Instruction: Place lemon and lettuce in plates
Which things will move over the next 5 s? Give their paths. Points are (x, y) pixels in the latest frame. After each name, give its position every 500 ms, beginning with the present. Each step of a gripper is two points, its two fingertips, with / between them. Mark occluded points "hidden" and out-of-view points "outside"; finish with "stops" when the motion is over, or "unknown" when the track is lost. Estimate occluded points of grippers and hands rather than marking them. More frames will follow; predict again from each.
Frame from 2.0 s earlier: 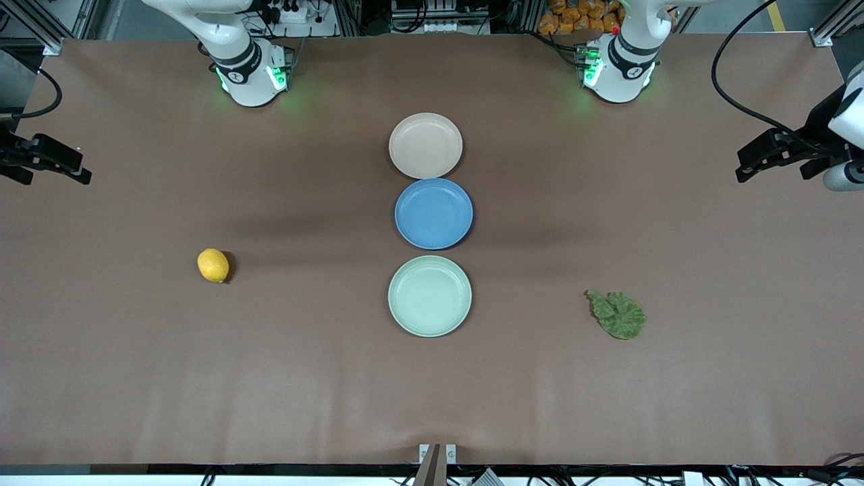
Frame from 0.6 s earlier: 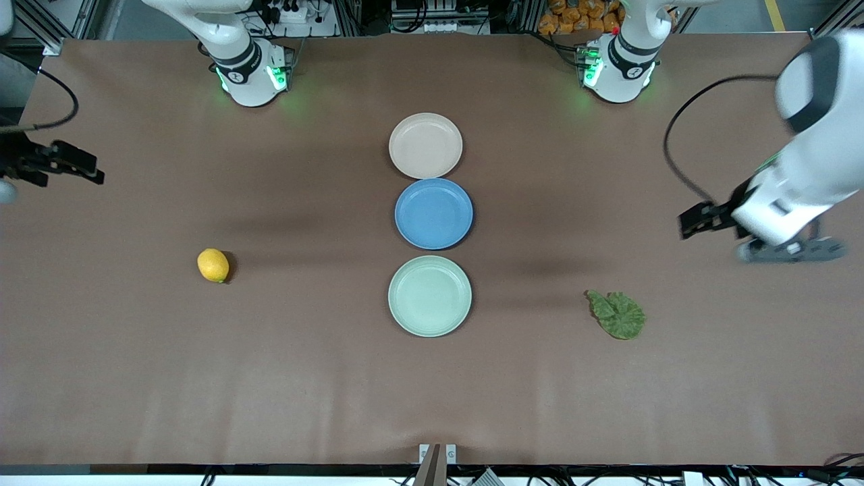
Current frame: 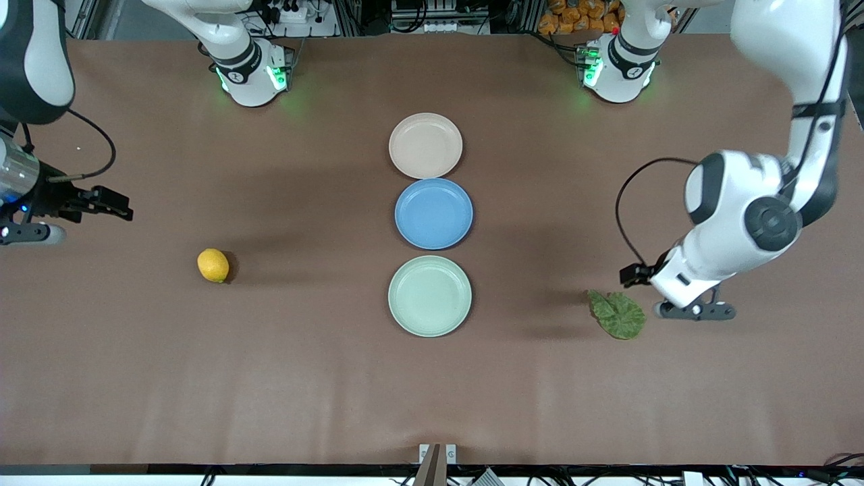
yellow lemon: (213, 265) (213, 265) (213, 265) (213, 265) (213, 265) (213, 265) (214, 266) (216, 265) (238, 253) (270, 237) (301, 221)
green lettuce leaf: (617, 315) (617, 315) (617, 315) (619, 315) (620, 316) (611, 320) (549, 323) (478, 315) (450, 308) (442, 304) (433, 301)
robot's left gripper: (627, 284)/(669, 285) (612, 295)/(651, 296) (611, 299)/(646, 300) (606, 308)/(629, 309) (616, 311)/(616, 311) (609, 320)/(610, 320) (545, 315)/(546, 315) (470, 315)/(471, 315) (427, 292)/(428, 292) (421, 291)/(435, 295) (455, 318)/(494, 323)
robot's right gripper: (80, 217)/(128, 215) (98, 247)/(143, 246) (133, 261)/(175, 257) (161, 267)/(201, 262) (181, 271)/(218, 266) (187, 269)/(223, 265) (195, 268)/(228, 265) (200, 268)/(225, 265) (218, 257)/(242, 255) (242, 241)/(268, 241) (282, 222)/(308, 223)

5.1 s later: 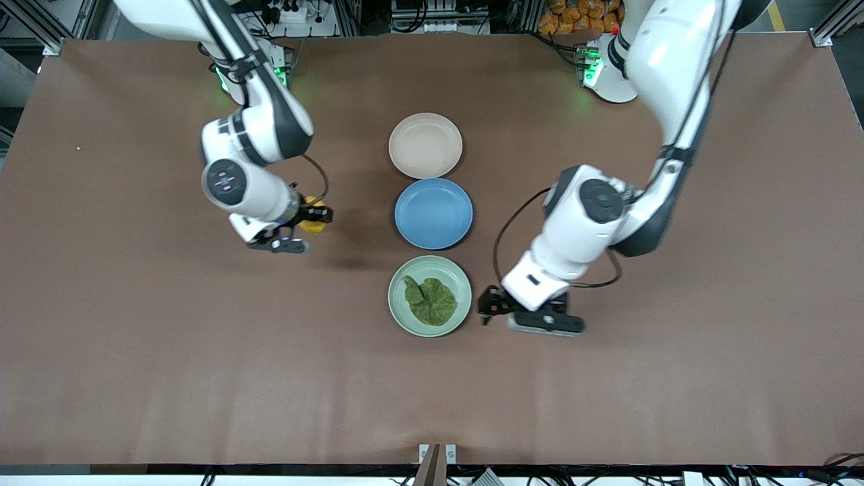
yellow lemon: (311, 216) (348, 198) (380, 174) (404, 160) (413, 157) (410, 157) stops
robot's left gripper: (481, 322)/(522, 327) (582, 322)/(628, 328) (623, 293)/(672, 298) (676, 269)/(727, 268) (713, 240)/(766, 236) (719, 217)/(775, 213) (724, 210)/(782, 205) (723, 196)/(783, 192) (723, 188)/(780, 186) stops
robot's right gripper: (297, 217)/(323, 219) (337, 196)/(363, 199) (366, 168)/(391, 173) (398, 156)/(421, 160) (404, 153)/(427, 159) (402, 148)/(431, 157) (393, 165)/(425, 175) (326, 218)/(361, 225) (252, 245)/(288, 249) (195, 261)/(233, 265) (172, 244)/(213, 247)

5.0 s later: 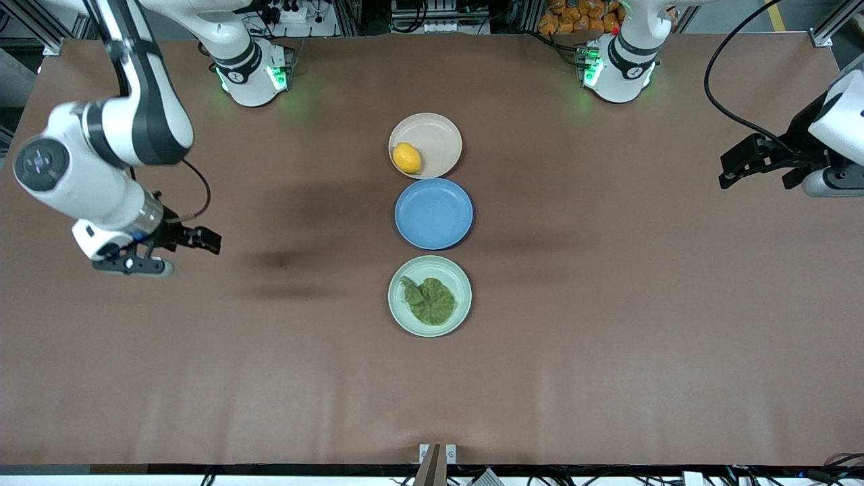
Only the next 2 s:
robot's right gripper: (174, 247)/(214, 249) (148, 229)/(193, 230) (99, 202)/(152, 203) (73, 190)/(129, 189) (40, 185)/(95, 187)

